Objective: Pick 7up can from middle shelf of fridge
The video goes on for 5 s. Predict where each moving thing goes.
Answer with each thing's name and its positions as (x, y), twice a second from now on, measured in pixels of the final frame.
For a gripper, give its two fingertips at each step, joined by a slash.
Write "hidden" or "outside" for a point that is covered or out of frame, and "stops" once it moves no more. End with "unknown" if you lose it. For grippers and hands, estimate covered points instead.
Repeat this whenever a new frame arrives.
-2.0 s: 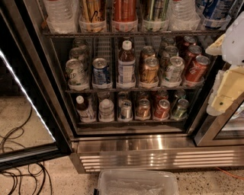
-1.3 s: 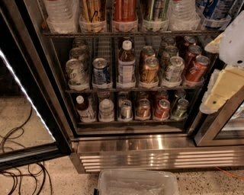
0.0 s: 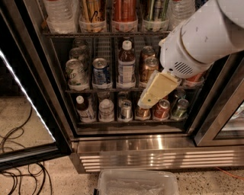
robot gripper with yellow fingers: (139, 105)/(159, 44) (124, 101)/(152, 47) (94, 94)/(128, 51) (75, 87)/(113, 48) (68, 88)/(107, 50) (49, 99)/(96, 57) (50, 105)/(101, 62) (55, 104)/(108, 62) (55, 109)/(108, 70) (55, 113)/(106, 79) (47, 115)/(96, 82)

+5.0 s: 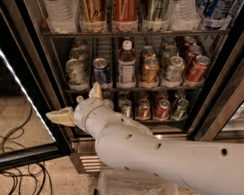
robot gripper with yellow fingers: (47, 115)/(96, 82) (44, 112)/(92, 81) (46, 105)/(85, 80) (49, 96)/(83, 76) (48, 90)/(80, 72) (50, 88)/(80, 71) (53, 87)/(81, 72) (57, 87)/(84, 73) (59, 85)/(86, 72) (62, 80)/(87, 67) (61, 76)/(87, 64)

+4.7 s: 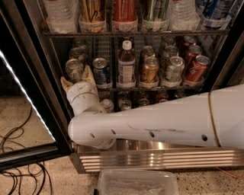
white and green 7up can: (76, 72) (76, 72) (75, 72) (75, 72) (75, 71) (77, 69) (82, 68) (88, 68) (86, 70) (82, 73) (78, 77)
white and green 7up can: (79, 62) (79, 62) (79, 62) (79, 62) (79, 62) (79, 62) (78, 65) (76, 70) (76, 72) stops
white and green 7up can: (81, 51) (81, 51) (81, 51) (81, 51) (81, 51) (81, 51) (80, 54) (79, 58) (78, 60) stops
blue Pepsi can: (101, 72) (101, 72) (101, 72) (101, 72) (101, 72) (101, 72) (103, 70) (105, 69) (104, 69) (102, 71) (101, 72)
robot gripper with yellow fingers: (62, 78)/(87, 66) (61, 75)/(86, 63) (59, 72)/(85, 61) (61, 72)/(84, 62) (62, 70)/(84, 60) (63, 67)/(85, 59) (67, 66)/(89, 57) (73, 65)/(95, 56) (72, 67)/(93, 56) (67, 71)/(88, 56) (62, 75)/(83, 56)

